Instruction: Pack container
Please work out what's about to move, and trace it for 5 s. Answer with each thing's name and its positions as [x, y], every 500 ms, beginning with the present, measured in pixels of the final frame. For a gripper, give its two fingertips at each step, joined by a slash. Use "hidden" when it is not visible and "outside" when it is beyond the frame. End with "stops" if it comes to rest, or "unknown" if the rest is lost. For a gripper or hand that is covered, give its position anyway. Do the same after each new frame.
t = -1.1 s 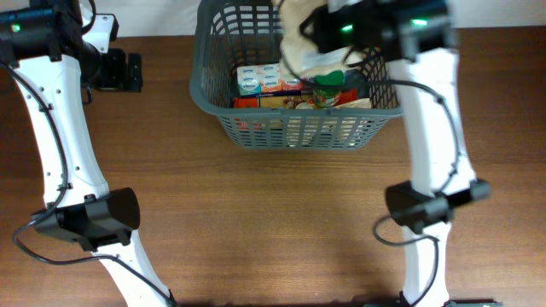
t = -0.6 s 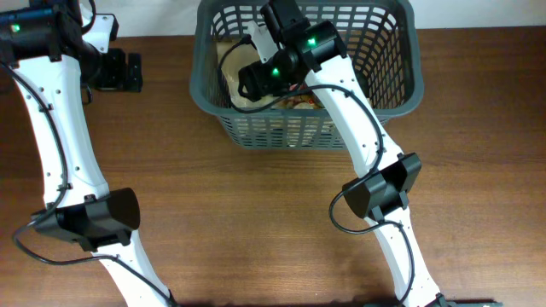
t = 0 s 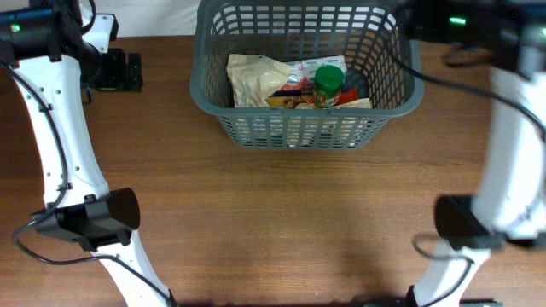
robot's left gripper: [93, 84]/[140, 83] [93, 84]/[140, 82] [93, 84]/[140, 82] [93, 84]/[140, 82] [93, 84]/[140, 82] [93, 84]/[141, 82] [93, 84]/[140, 82] [93, 84]/[140, 82] [89, 70]/[149, 76] [105, 131]/[174, 147] [154, 177]/[204, 191]
robot's right gripper: [404, 14]/[447, 18] [496, 118]/outside [493, 298]/outside [437, 152]/[496, 150] [403, 173]/[453, 166] [389, 182]/[439, 172] [381, 189]/[426, 178] stops

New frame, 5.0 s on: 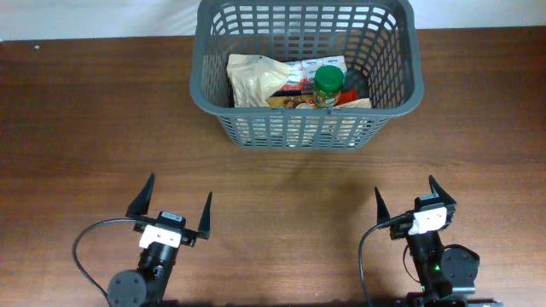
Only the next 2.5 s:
robot's left gripper: [156, 177]/[206, 192] [167, 187]/[212, 200] stops

